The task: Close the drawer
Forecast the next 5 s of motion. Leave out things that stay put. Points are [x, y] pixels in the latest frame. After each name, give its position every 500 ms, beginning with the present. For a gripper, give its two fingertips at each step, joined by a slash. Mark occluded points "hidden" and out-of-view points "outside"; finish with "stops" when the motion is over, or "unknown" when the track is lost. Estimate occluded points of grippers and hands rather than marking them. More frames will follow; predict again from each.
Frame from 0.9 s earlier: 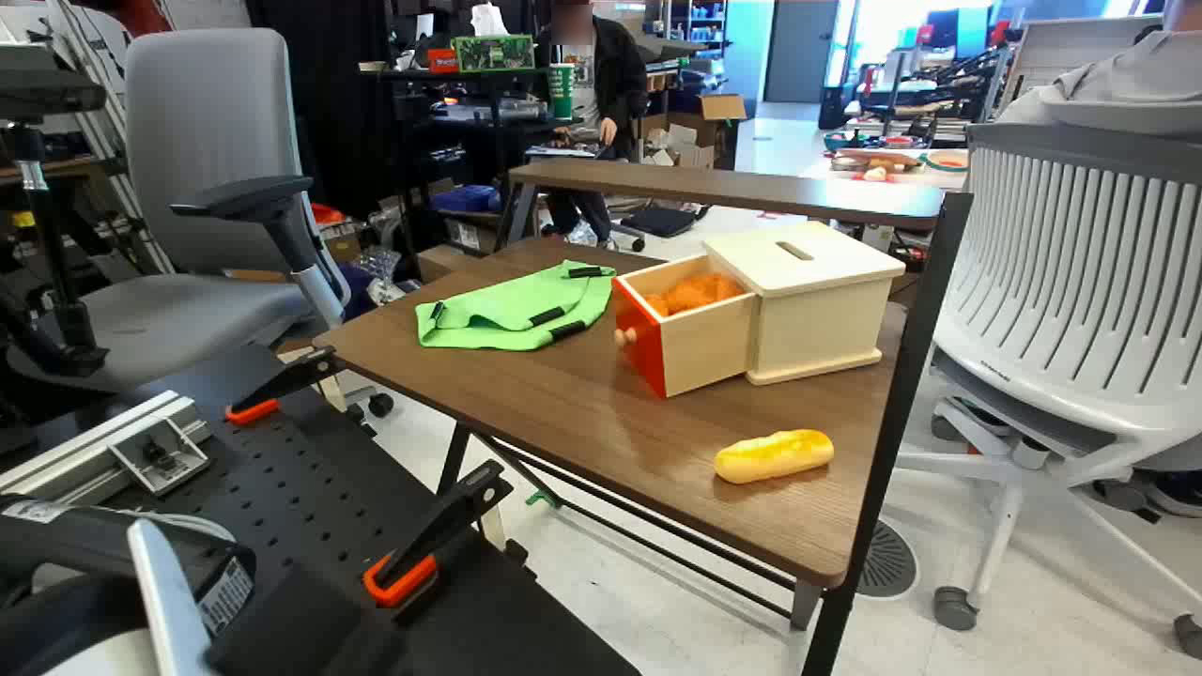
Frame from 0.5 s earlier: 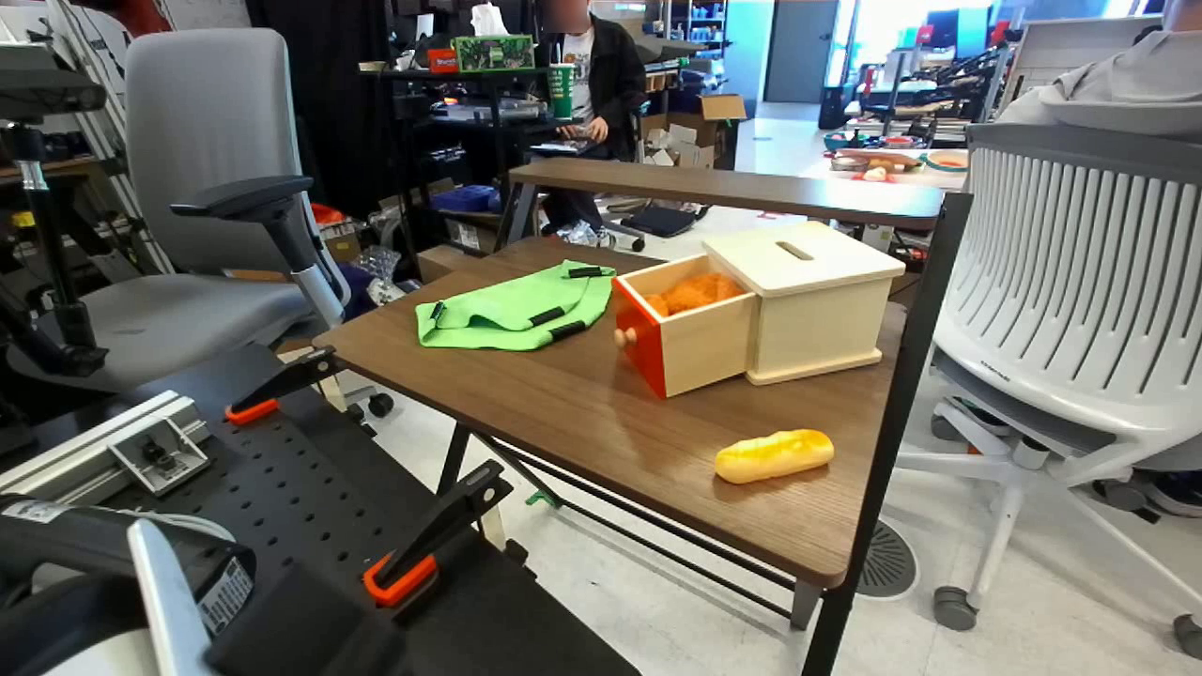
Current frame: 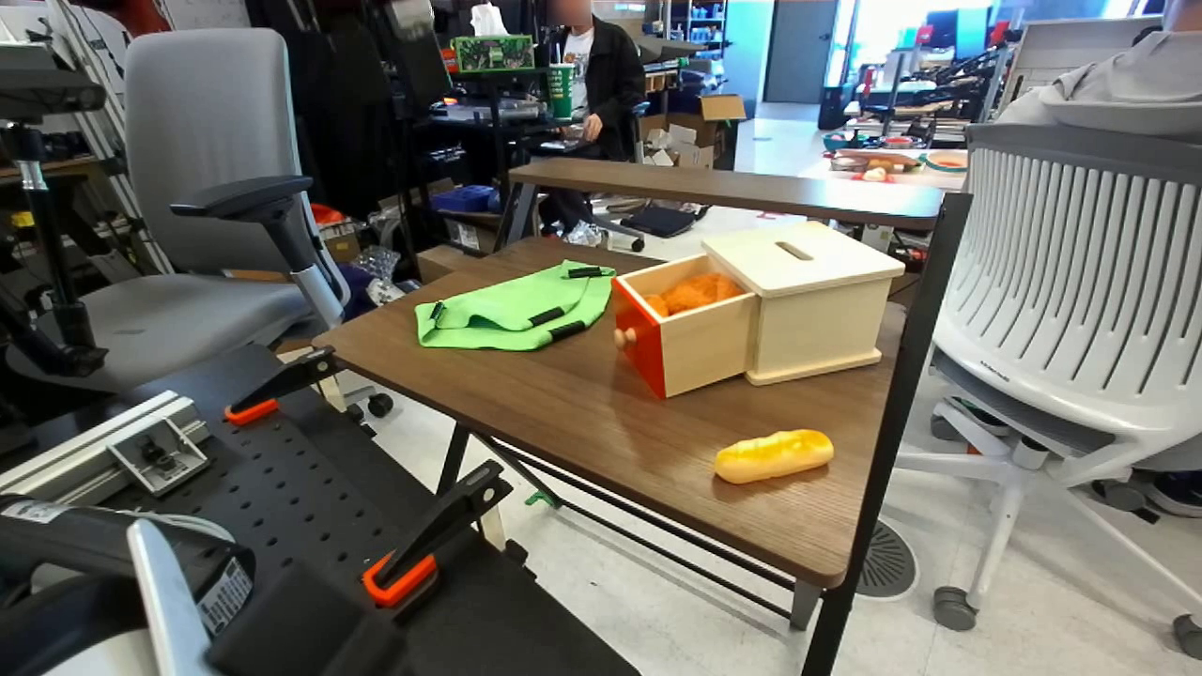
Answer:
wooden drawer with red front: [686, 327] [686, 327] [686, 327] [686, 327] [686, 327] [688, 325] [699, 321] [713, 317] [723, 314] [730, 314] [733, 314]
gripper: [433, 97]/[381, 103] [483, 247]/[443, 209] [549, 311]/[525, 261] [583, 362]/[562, 313] [613, 355]/[588, 310] [639, 344]/[612, 300] [661, 334]/[635, 290] [689, 318]/[662, 275] [706, 330]/[679, 286] [726, 337]/[698, 293] [739, 336]/[710, 293]

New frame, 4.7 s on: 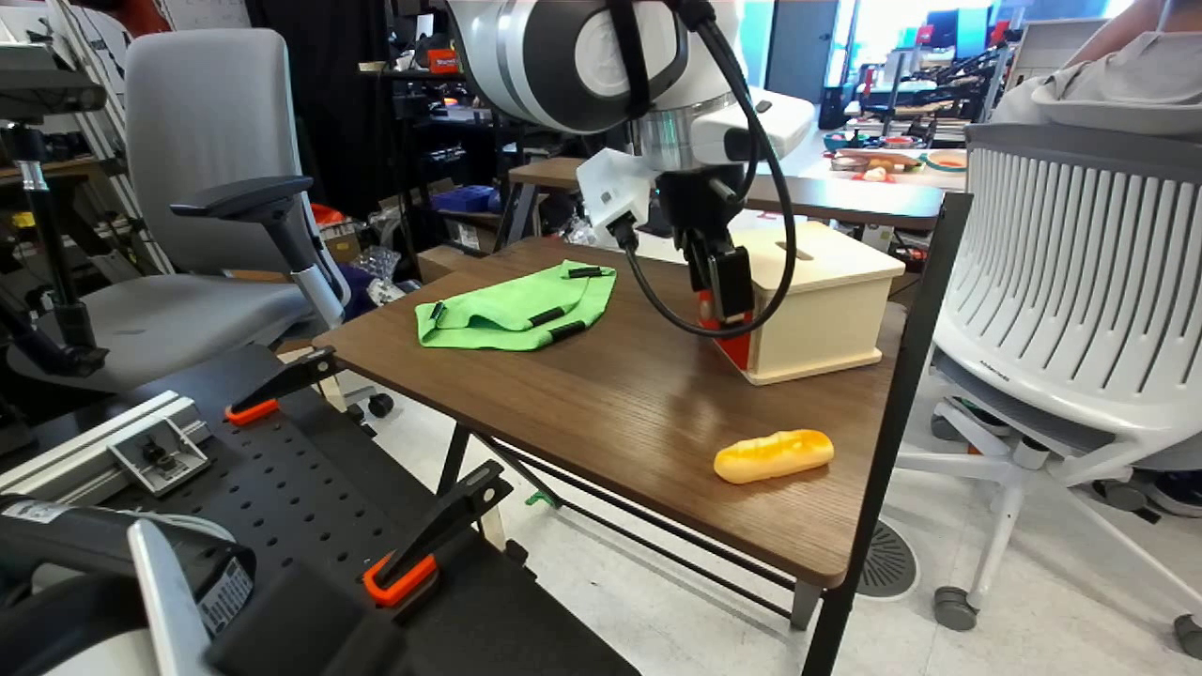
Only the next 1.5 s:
gripper: [731, 335]/[703, 292] [739, 339]/[711, 296] [724, 354]/[695, 311] [660, 356]/[628, 317]

